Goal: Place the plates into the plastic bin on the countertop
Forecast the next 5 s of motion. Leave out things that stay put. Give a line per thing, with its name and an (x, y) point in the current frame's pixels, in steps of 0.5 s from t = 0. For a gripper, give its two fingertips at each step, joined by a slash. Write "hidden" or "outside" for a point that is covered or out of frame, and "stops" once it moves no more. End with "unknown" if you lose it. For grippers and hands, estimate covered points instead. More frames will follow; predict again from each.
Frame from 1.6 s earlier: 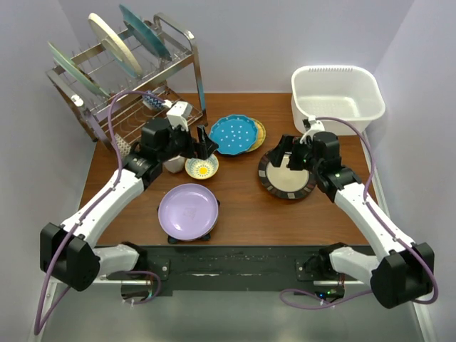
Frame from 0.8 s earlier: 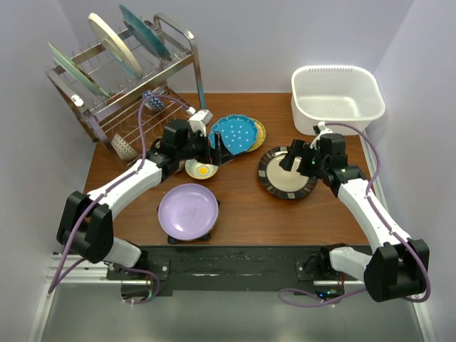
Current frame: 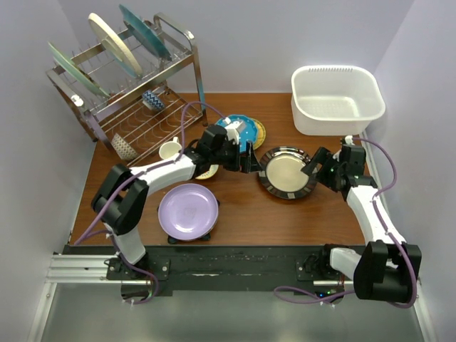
black-rimmed cream plate: (287, 173) (287, 173) (287, 172) (286, 170) (285, 173) (282, 176) (282, 177) (284, 176) (281, 177) (275, 180) (276, 177)
robot's left gripper: (245, 166)/(262, 169) (247, 171)/(264, 173) (248, 172)/(265, 174) (248, 174)/(265, 176) (248, 175)/(265, 177) (249, 178)/(264, 179) (256, 176)/(256, 176) (258, 172)/(258, 172) (254, 176)/(255, 176) (250, 180)/(251, 180) (249, 180)/(249, 180)
robot's right gripper: (302, 169)/(320, 180) (307, 178)/(320, 187) (308, 186)/(314, 190) (311, 182)/(311, 182) (310, 185)/(311, 186) (304, 192)/(305, 193) (303, 195)/(303, 196) (298, 195)/(304, 201) (296, 190)/(302, 197) (293, 190)/(297, 196) (293, 185)/(297, 190)

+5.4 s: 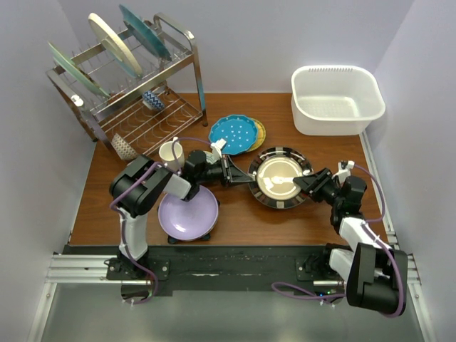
black-rimmed cream plate: (280, 177) (279, 182) (275, 185) (274, 186) (272, 191) (273, 190) (276, 190) (280, 173) (286, 147) (291, 122) (297, 98)
robot's left gripper: (252, 179)/(252, 179) (251, 182)/(251, 182) (247, 181)/(247, 181) (247, 178)/(247, 178) (237, 160)/(249, 159) (222, 151)/(241, 152) (220, 141)/(241, 142) (217, 145)/(238, 148) (221, 149)/(241, 152) (222, 149)/(242, 152) (226, 148)/(245, 151)
robot's right gripper: (294, 178)/(298, 184) (293, 176)/(295, 179) (290, 183)/(292, 185) (290, 188)/(290, 189) (288, 192)/(288, 192) (289, 190)/(290, 190) (292, 189)/(293, 190) (296, 176)/(297, 176) (304, 137)/(305, 137) (307, 120)/(307, 121) (312, 102)/(312, 102)

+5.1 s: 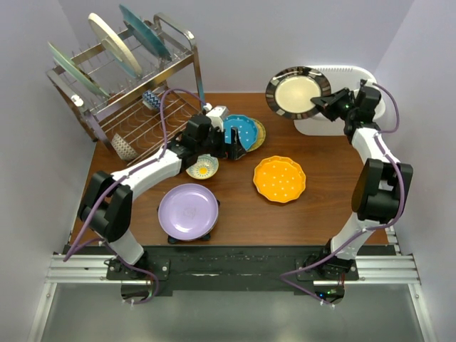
black-rimmed cream plate: (298, 93) (311, 87) (323, 89) (327, 95) (329, 100) (330, 94) (329, 95) (327, 99) (324, 106) (325, 108) (326, 110)
robot's left gripper: (226, 148)/(245, 152) (228, 152)/(246, 156) (232, 152)/(250, 157) (233, 153)/(250, 157) stops
robot's right gripper: (312, 100)/(313, 101) (323, 96)/(323, 97) (338, 99)/(339, 100) (339, 105)/(339, 106) (340, 107)/(341, 108) (340, 103)/(340, 104) (338, 101)/(339, 104) (333, 101)/(334, 110) (332, 96)/(335, 110) (332, 101)/(339, 117) (335, 104)/(348, 118)

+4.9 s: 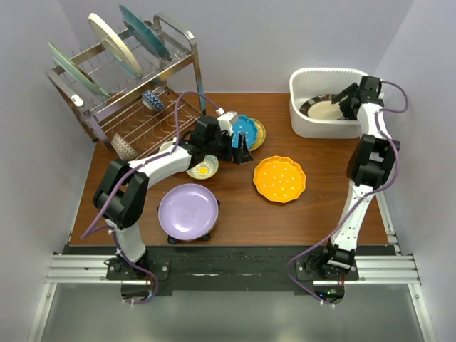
robot's left gripper: (236, 154)/(253, 159) (236, 154)/(253, 159) (237, 154)/(253, 158) (236, 157)/(252, 162) (235, 158)/(251, 162) (229, 163)/(246, 167) (234, 170)/(251, 174) (241, 173)/(258, 177) (244, 174)/(259, 177) (246, 178)/(258, 180) (247, 178)/(259, 180)
robot's right gripper: (334, 103)/(345, 118) (337, 105)/(353, 118) (331, 103)/(349, 115) (331, 98)/(351, 110) (313, 88)/(334, 98) (279, 114)/(299, 120) (281, 141)/(302, 147) (286, 173)/(306, 180) (295, 179)/(314, 189) (291, 182)/(306, 191) (295, 185)/(299, 187)

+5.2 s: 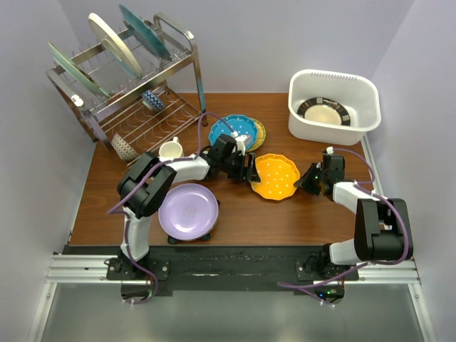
orange polka-dot plate: (274, 177) (274, 177) (275, 180) (277, 183) (279, 181) (279, 174) (281, 165) (283, 154) (290, 134) (302, 119) (316, 109)
robot's left gripper: (247, 178)/(260, 180) (245, 177)/(259, 179) (240, 175)/(256, 178) (237, 162)/(255, 167) (235, 160)/(254, 165) (235, 160)/(254, 165) (235, 156)/(253, 162) stops
robot's right gripper: (296, 185)/(296, 185) (295, 185)/(296, 185) (296, 188)/(297, 188) (300, 190)/(300, 190) (302, 187)/(302, 187) (304, 176)/(304, 177) (306, 172)/(306, 172) (308, 160)/(308, 161) (313, 145)/(313, 145) (327, 126)/(327, 126) (339, 123)/(339, 123)

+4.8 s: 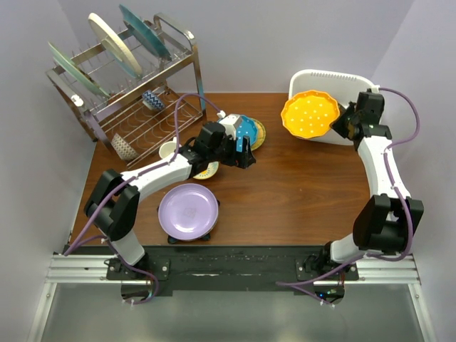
orange polka-dot plate: (310, 114) (324, 104) (329, 97) (329, 101) (328, 101) (326, 102) (322, 103) (318, 106) (316, 108) (318, 111) (321, 112)
robot's right gripper: (333, 124)/(334, 125) (346, 118)/(346, 118) (349, 111)/(349, 111) (348, 114)/(348, 115) (346, 115)/(346, 115) (344, 114)/(344, 114) (339, 114)/(339, 114) (335, 118)/(336, 118) (334, 118)/(336, 120) (337, 112)/(339, 114) (335, 105)/(344, 114)

